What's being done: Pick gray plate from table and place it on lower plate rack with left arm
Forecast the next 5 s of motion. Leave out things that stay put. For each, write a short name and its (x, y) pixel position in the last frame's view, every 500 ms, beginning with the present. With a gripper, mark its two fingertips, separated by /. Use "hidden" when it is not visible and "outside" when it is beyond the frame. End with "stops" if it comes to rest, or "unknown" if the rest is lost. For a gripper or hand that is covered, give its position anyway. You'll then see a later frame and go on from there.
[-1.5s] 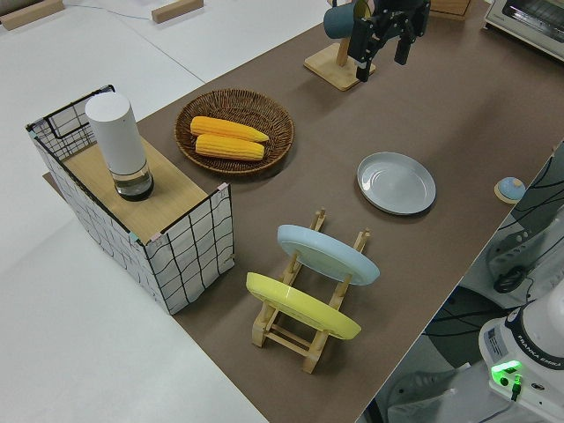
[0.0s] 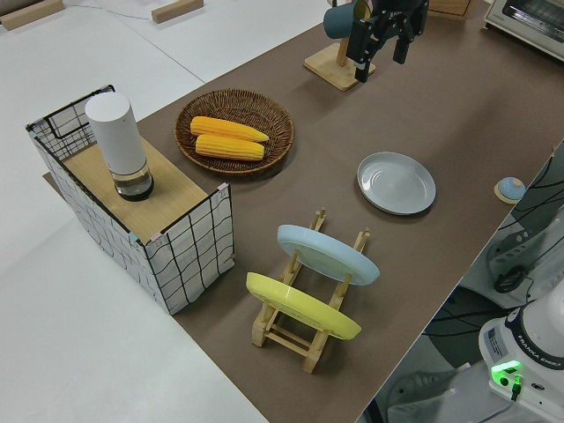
robot gripper: (360, 81)/(398, 62) (361, 96)/(397, 75) (362, 111)/(396, 88) (363, 127)/(395, 103) (364, 146)/(395, 123) (366, 167)/(396, 144) (367, 189)/(395, 166) (366, 204)/(393, 182) (364, 210)/(391, 188) (364, 213)/(390, 192) (364, 216)/(389, 195)

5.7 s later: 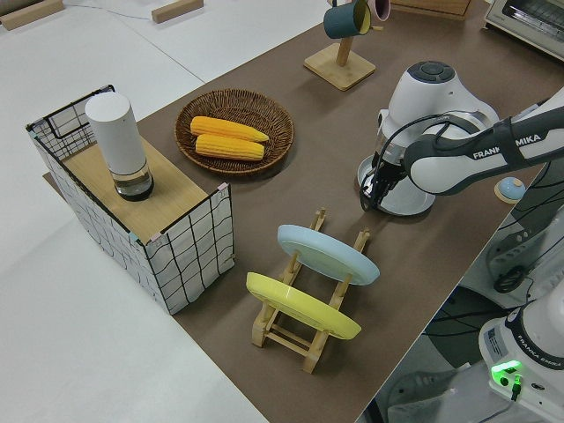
gray plate: (397, 184) (397, 183) (400, 182) (405, 163) (411, 142) (416, 120) (414, 123) (408, 131) (396, 144) (384, 158) (374, 171)
robot gripper: (373, 208)/(378, 204) (374, 205)/(378, 201) (377, 201)/(381, 196) (381, 181)/(386, 175) (386, 157)/(391, 151) (390, 134)/(395, 128) (388, 130)/(393, 123) (384, 130)/(389, 124) (377, 138)/(382, 132) (371, 145)/(374, 139) (365, 155)/(368, 148)

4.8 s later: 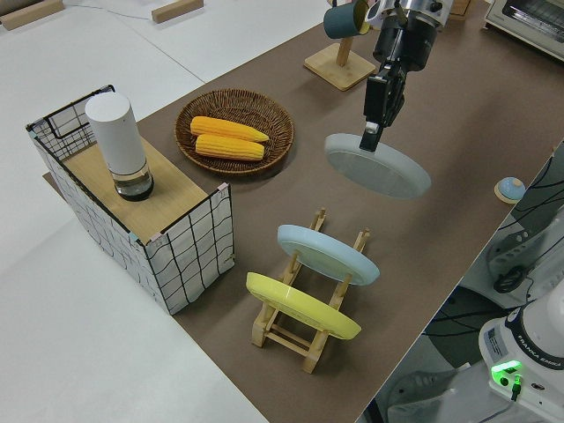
gray plate: (377, 166) (369, 179) (361, 191) (358, 199) (355, 207) (351, 213) stops
robot gripper: (367, 150)/(370, 144) (362, 162)/(365, 155) (359, 173)/(361, 167) (358, 182)/(360, 175) (357, 190)/(359, 184) (356, 196)/(360, 187) (356, 190)/(363, 177) (361, 156)/(370, 147) (366, 123)/(377, 117) (379, 81)/(402, 73) (398, 36)/(441, 22)

